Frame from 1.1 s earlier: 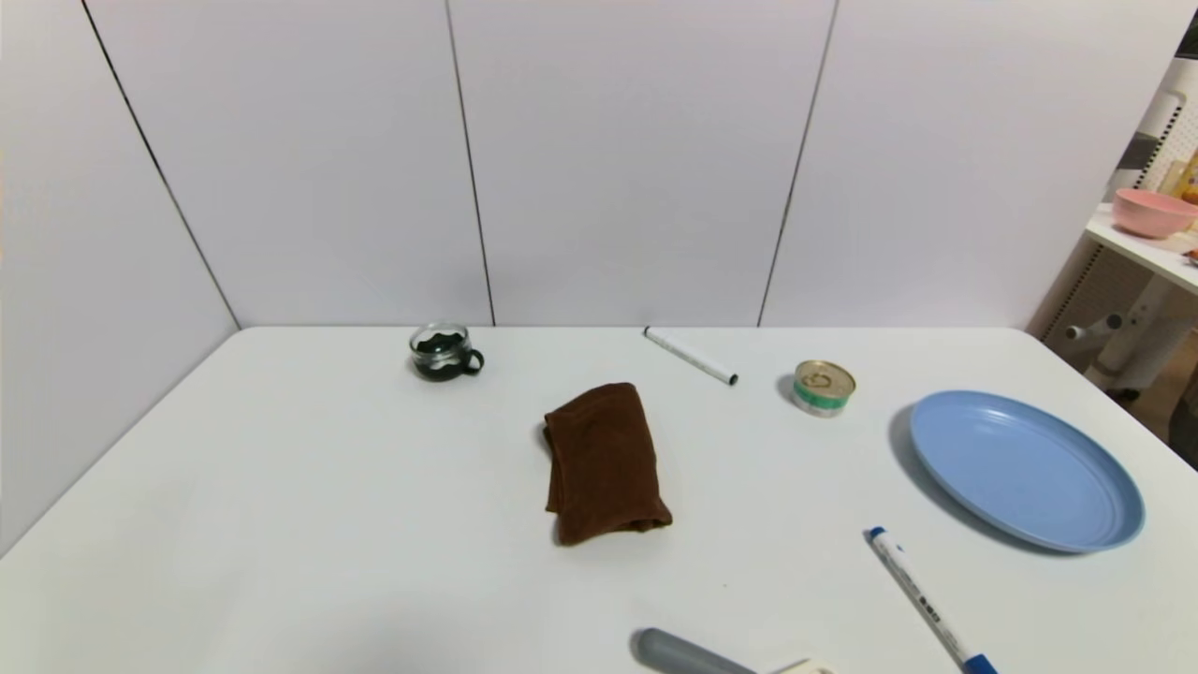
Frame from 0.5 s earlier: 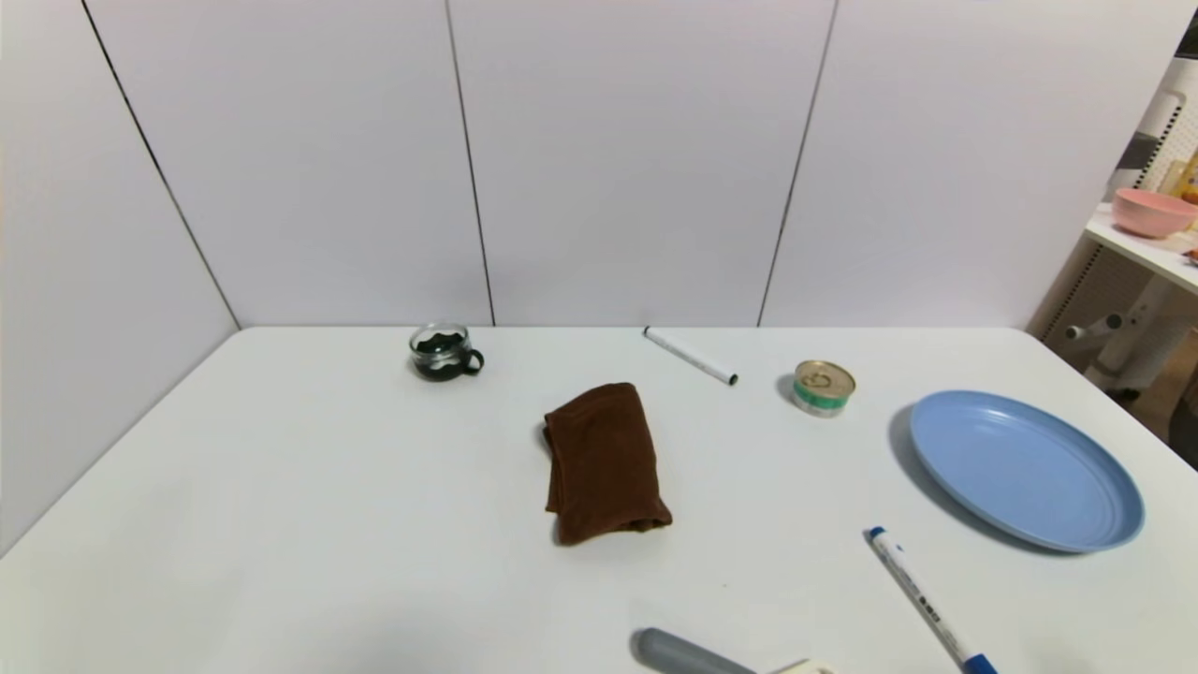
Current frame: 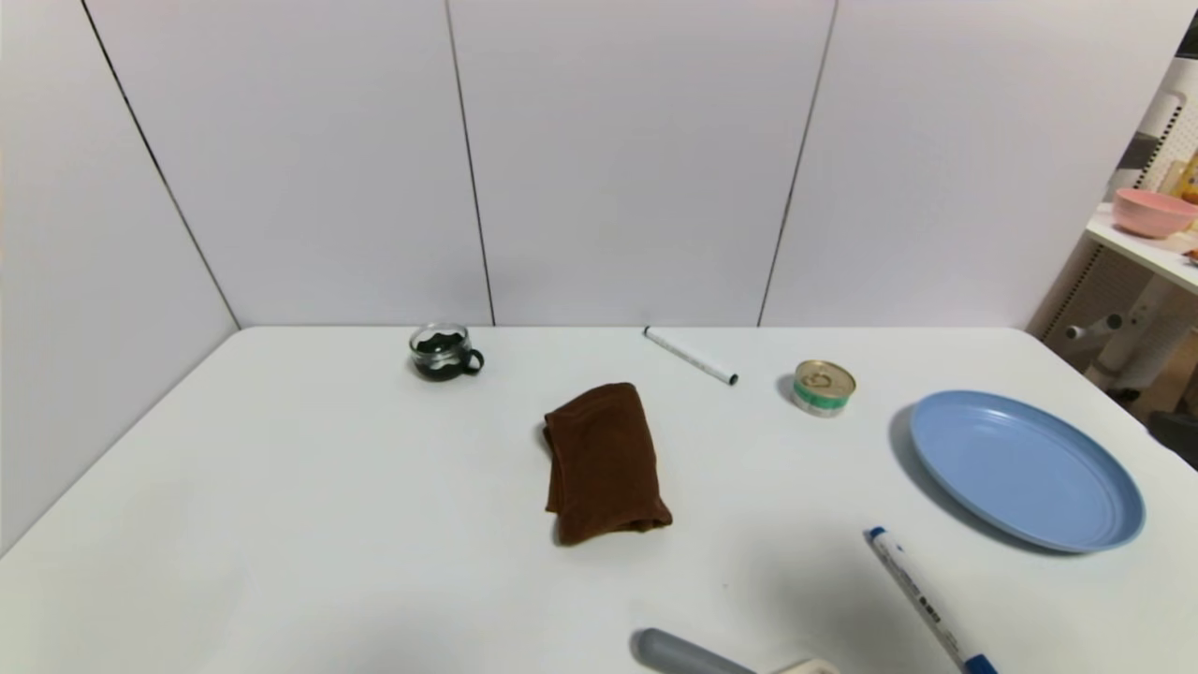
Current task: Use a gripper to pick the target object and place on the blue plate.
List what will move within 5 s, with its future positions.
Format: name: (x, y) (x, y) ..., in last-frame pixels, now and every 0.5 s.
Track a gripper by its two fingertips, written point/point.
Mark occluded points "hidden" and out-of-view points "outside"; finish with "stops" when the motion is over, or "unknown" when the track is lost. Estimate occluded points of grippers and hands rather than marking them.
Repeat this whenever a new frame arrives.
brown folded cloth: (606, 462) (606, 462) (606, 462) (606, 462) (606, 462) (606, 462) (615, 456) (681, 394) (834, 319) (954, 326) (1009, 379)
robot's right gripper: (1150, 438)/outside (824, 430)/(900, 351) (657, 410)/(745, 356) (590, 403)/(687, 380) (567, 443)/(659, 419) (574, 466)/(660, 440) (600, 470)/(636, 459) (651, 417)/(664, 413) (816, 299)/(829, 298) (977, 336)/(994, 337) (1012, 388)/(1029, 390)

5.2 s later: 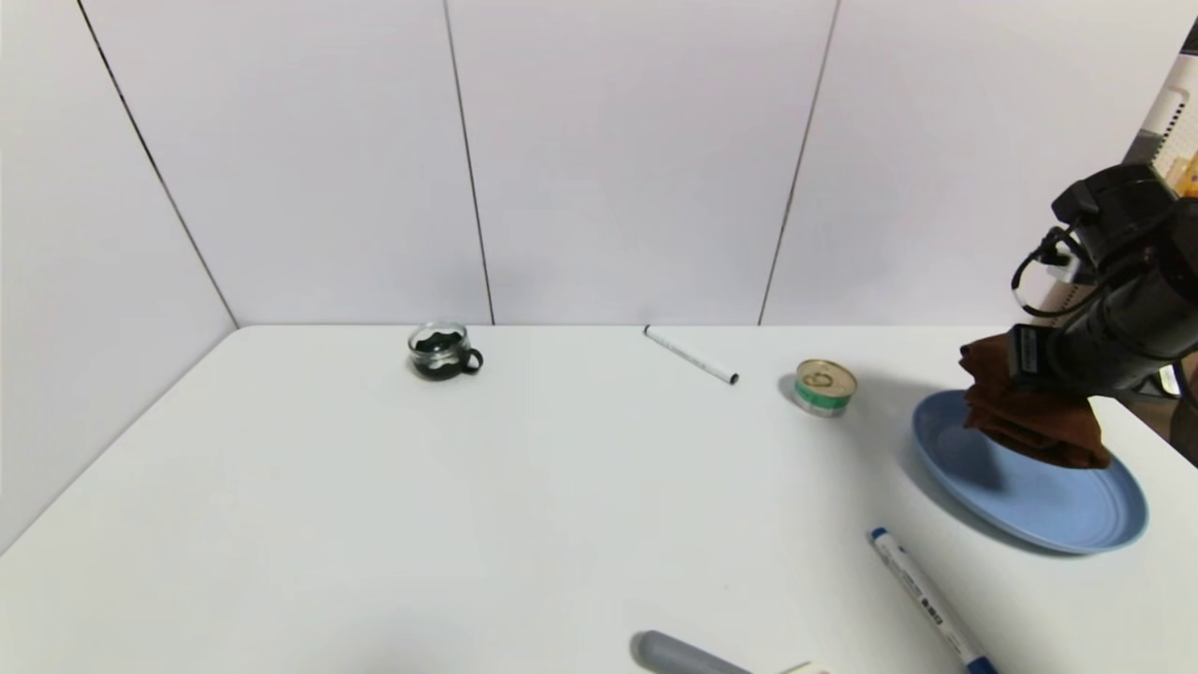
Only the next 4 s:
brown folded cloth: (1031, 401) (1027, 441) (1024, 455) stops
robot's right gripper: (1020, 398)/(1037, 400) (1008, 415)/(1075, 422) (1031, 424)/(1138, 438) (1112, 474)/outside (1181, 634)/outside outside stops

